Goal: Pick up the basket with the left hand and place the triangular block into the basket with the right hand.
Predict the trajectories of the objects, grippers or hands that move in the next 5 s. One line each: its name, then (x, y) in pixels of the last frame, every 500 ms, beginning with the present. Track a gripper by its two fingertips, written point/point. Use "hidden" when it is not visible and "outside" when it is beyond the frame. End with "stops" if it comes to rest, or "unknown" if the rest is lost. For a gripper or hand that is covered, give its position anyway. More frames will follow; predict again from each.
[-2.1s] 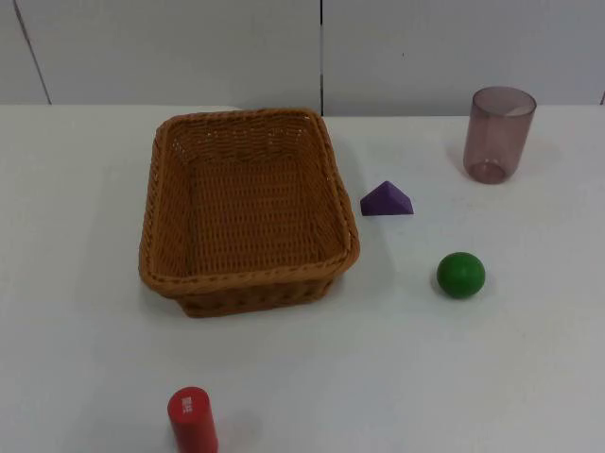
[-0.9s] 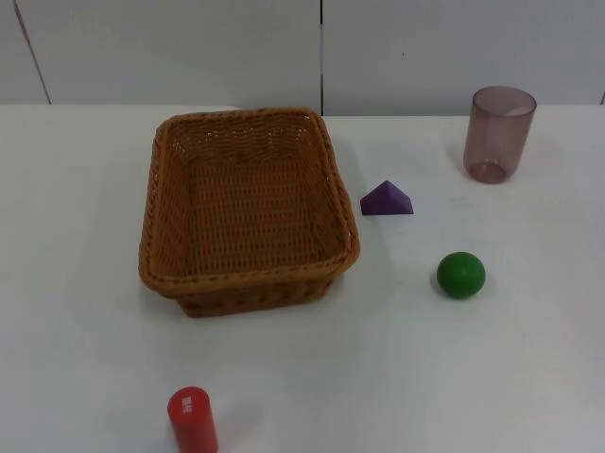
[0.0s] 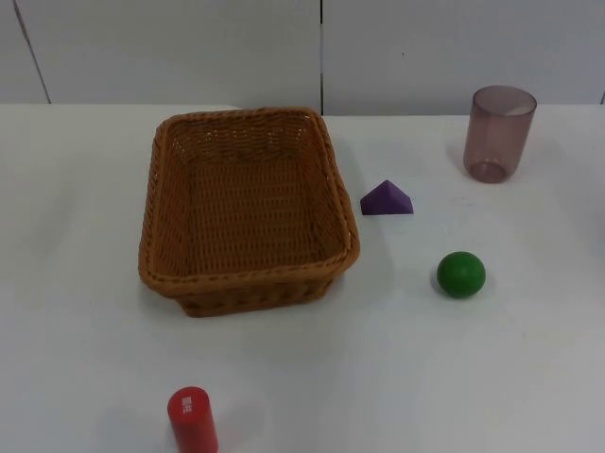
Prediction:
brown wicker basket: (249, 213) (249, 213) (249, 213) (249, 213) (249, 213) (250, 212) (255, 188) (249, 113) (215, 92) (200, 84) (184, 77)
robot's left gripper: outside (49, 106)/(130, 76) (133, 211)/(205, 191) (140, 218)/(210, 199) (143, 236)/(213, 217) (176, 232)/(185, 229) (179, 197)/(189, 194) (169, 106)/(180, 101) (103, 100)/(114, 94) (87, 96)/(98, 90) (89, 97)/(100, 90)
robot's right gripper: outside outside outside outside outside outside outside outside outside (560, 8)/outside (443, 80)/(474, 36)

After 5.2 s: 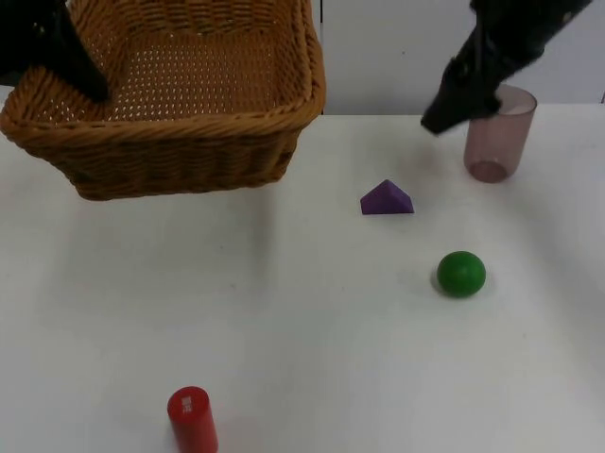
brown wicker basket: (178, 74) (179, 73) (179, 73) (180, 73) (181, 70) (181, 70) (200, 71) (263, 76) (280, 76) (285, 75) (287, 76)
purple triangular block: (387, 200) (387, 200) (387, 200) (387, 200) (384, 204) (397, 169) (460, 40) hidden hidden (326, 7) (325, 36)
robot's left gripper: (89, 97)/(101, 91) (90, 97)/(101, 91) (91, 97)/(102, 90) (91, 97)/(102, 90) (92, 96)/(103, 89) (92, 95)/(103, 89) (97, 94)/(108, 88) (176, 93)/(187, 87) (191, 93)/(202, 87) stops
robot's right gripper: (439, 124)/(464, 78) (398, 199)/(417, 149) (378, 210)/(395, 161) (378, 230)/(394, 182) (379, 225)/(389, 201) (390, 187)/(400, 172) (450, 50)/(465, 38) outside outside outside (295, 31)/(350, 11)

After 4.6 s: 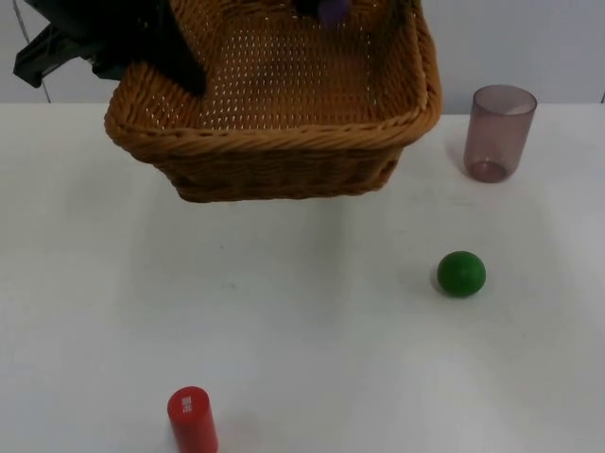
brown wicker basket: (285, 75) (287, 76) (286, 73) (285, 74) (278, 81) (263, 114) (291, 190) (296, 198) (301, 211) (303, 218) (302, 221)
purple triangular block: (326, 7) (325, 40) (325, 40) (325, 40) (323, 45) (302, 78) (319, 162) (327, 171) (332, 183) (334, 188) (332, 192)
robot's left gripper: (190, 90)/(202, 84) (192, 90)/(203, 83) (192, 90)/(203, 84) (192, 90)/(203, 84) (188, 91)/(199, 85) (174, 113)/(185, 108) (215, 207)/(225, 203) (222, 206)/(230, 202) (231, 215)/(240, 211) (233, 229)/(242, 225) (213, 239)/(267, 212)
robot's right gripper: outside (291, 33)/(354, 8) outside outside outside outside outside outside outside outside outside

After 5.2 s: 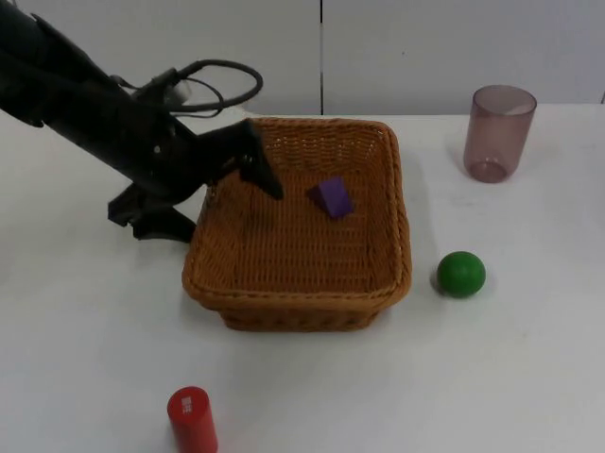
robot's left gripper: (207, 232)/(271, 197) (86, 111)/(173, 106) outside outside outside outside outside outside stops

